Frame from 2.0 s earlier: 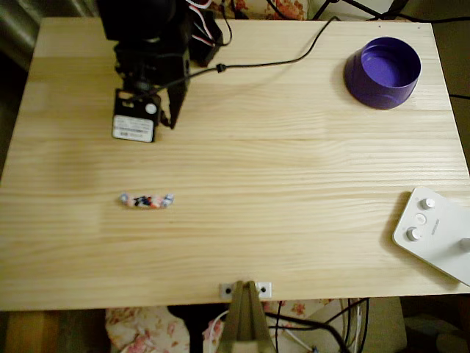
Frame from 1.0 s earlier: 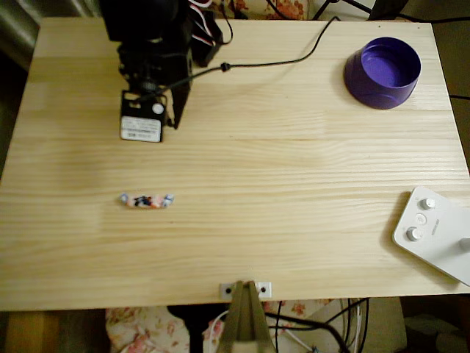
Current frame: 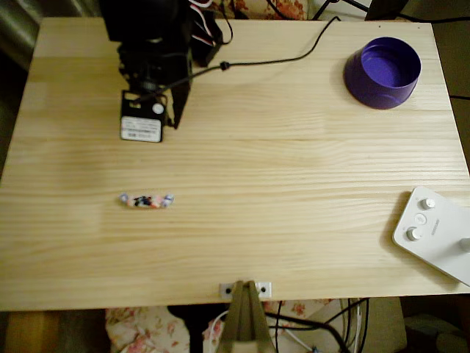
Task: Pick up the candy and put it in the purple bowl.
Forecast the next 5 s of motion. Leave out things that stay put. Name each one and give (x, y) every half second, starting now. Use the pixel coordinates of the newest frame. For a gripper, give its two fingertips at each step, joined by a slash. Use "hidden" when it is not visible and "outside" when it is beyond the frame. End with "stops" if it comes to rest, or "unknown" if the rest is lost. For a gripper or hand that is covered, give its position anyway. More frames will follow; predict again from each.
gripper: (175, 128)/(175, 128) (157, 122)/(157, 122) (130, 132)/(130, 132) (124, 152)/(124, 152) (126, 164)/(126, 164) (139, 167)/(137, 170) (147, 183)/(139, 201) (143, 185)/(133, 207) (146, 185)/(135, 207) (146, 190)/(135, 212) (143, 190)/(132, 211)

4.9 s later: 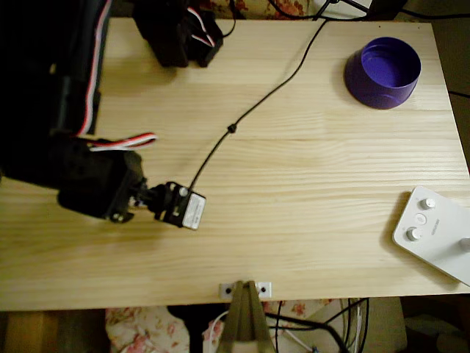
wrapped candy: (147, 201) (147, 201) (147, 200) (147, 199) (152, 182) (158, 162) (194, 126) (250, 81) (305, 35) (345, 24) (385, 12)
gripper: (143, 191)/(131, 212) (146, 187)/(135, 207) (146, 191)/(136, 208) (145, 193)/(140, 202) (146, 183)/(140, 192) (157, 157)/(151, 167) (177, 133)/(169, 143) (224, 106)/(215, 115) (293, 37)/(286, 48) outside (382, 5)/(382, 15)

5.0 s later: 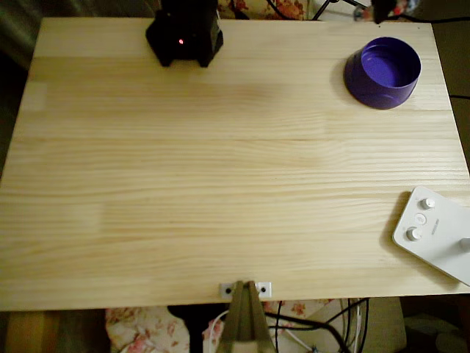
wrapped candy: (385, 12) (400, 25) (404, 51) (393, 78) (391, 76) (388, 74) stops
gripper: (382, 5)/(382, 15) (404, 19)/(404, 29) (411, 35)/(412, 44) (410, 33)/(411, 47) (396, 39)/(397, 51) (385, 45)/(385, 45) (320, 78)/(320, 78) (240, 103)/(240, 103) (176, 132)/(176, 132) (157, 129)/(157, 129) (163, 131)/(163, 131)

